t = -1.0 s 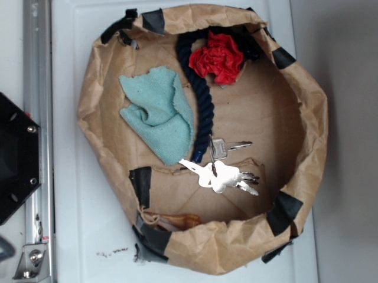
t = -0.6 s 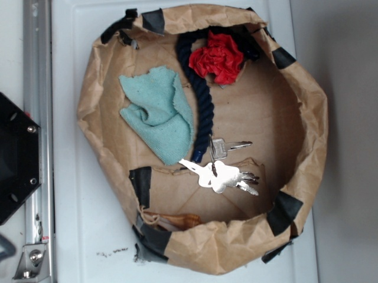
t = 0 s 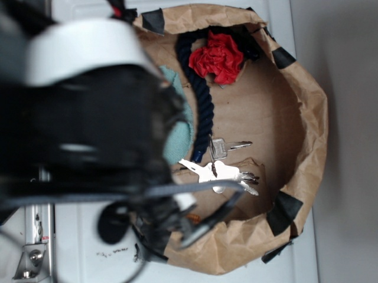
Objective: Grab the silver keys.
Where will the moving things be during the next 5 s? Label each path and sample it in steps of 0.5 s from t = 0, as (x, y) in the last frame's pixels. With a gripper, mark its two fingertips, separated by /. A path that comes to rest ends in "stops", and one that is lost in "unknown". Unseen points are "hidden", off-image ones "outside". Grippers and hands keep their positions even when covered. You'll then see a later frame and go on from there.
black robot gripper: (171, 203)/(127, 153) (213, 152)/(176, 112) (223, 140)/(189, 105) (224, 139)/(188, 106) (230, 149)/(192, 119) (240, 173)/(202, 145) (251, 176)/(216, 149) (246, 179)/(215, 154) (237, 182)/(210, 156) (227, 174)/(218, 165) (227, 172)/(218, 163)

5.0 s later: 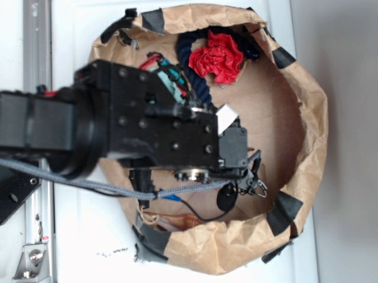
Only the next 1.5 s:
silver keys: (222, 167) (217, 137) (218, 149) (214, 172)
black robot gripper: (227, 172)/(218, 163) (222, 139)/(212, 129) (220, 149)/(210, 139) (214, 170)/(204, 160)

